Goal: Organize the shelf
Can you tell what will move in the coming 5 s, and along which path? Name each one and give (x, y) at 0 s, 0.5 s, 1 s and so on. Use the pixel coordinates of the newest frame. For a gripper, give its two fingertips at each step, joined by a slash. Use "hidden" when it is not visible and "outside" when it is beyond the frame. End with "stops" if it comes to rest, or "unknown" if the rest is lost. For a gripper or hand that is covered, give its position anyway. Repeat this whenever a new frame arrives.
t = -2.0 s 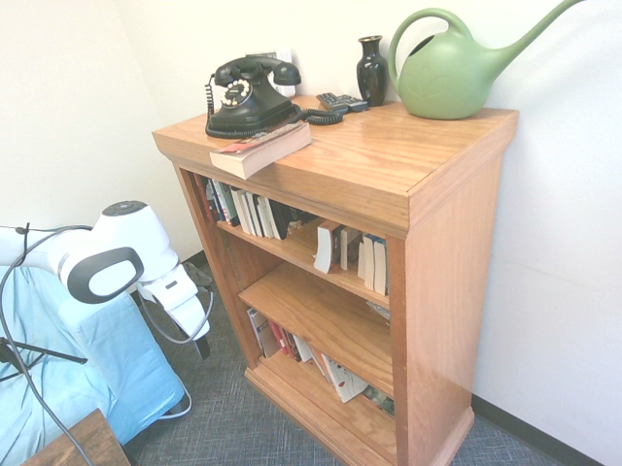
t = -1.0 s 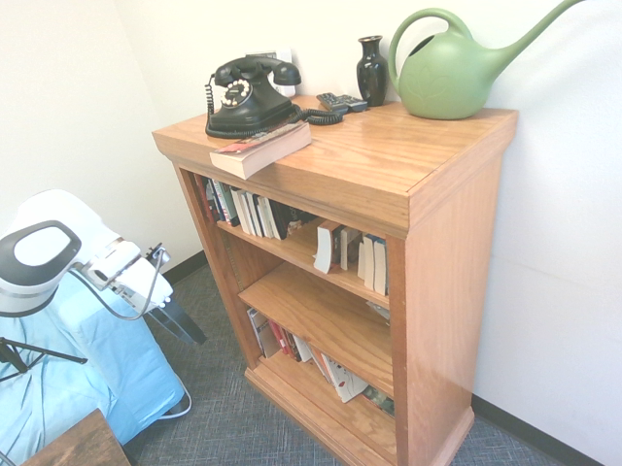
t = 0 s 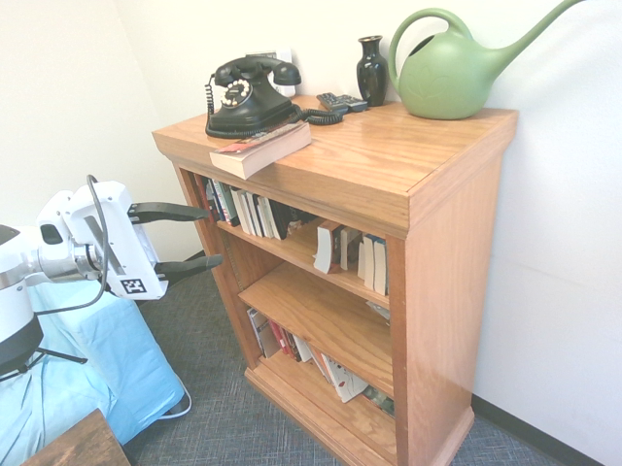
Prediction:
red and black paperback book: (261, 147) (261, 147) (261, 147) (261, 147) (261, 147) (262, 147) (262, 147) (261, 146) (237, 121) (220, 137) (203, 188)
robot gripper: (209, 214)/(222, 259) (214, 185)/(226, 229) (210, 152)/(224, 197) (209, 145)/(222, 189) (223, 138)/(238, 180) (229, 142)/(235, 176) (233, 151)/(231, 172) (233, 151)/(229, 170) (205, 122)/(200, 142) (185, 135)/(179, 153) (170, 185)/(163, 197)

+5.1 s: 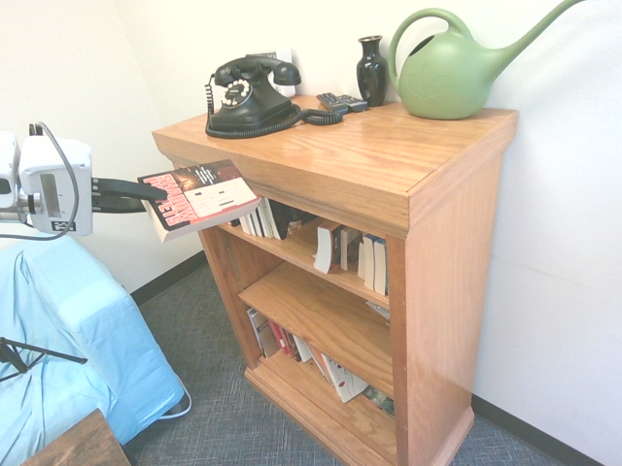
red and black paperback book: (199, 198) (219, 248) (239, 260) (251, 255) (258, 247) (262, 238) (269, 232) (278, 233) (294, 226) (301, 218) (302, 217)
robot gripper: (167, 195)/(160, 206) (191, 243)/(182, 249) (215, 254)/(205, 259) (232, 251)/(222, 256) (242, 245)/(232, 248) (248, 239)/(238, 239) (254, 234)/(244, 233) (265, 231)/(253, 229) (286, 225)/(275, 222) (302, 219)/(285, 213) (302, 223)/(280, 213)

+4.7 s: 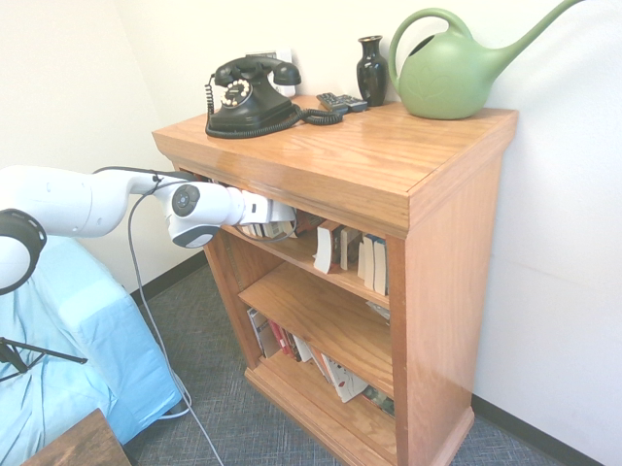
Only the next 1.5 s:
robot gripper: (307, 219)/(285, 210) (299, 225)/(277, 215) (291, 230)/(269, 219) (283, 236)/(261, 224)

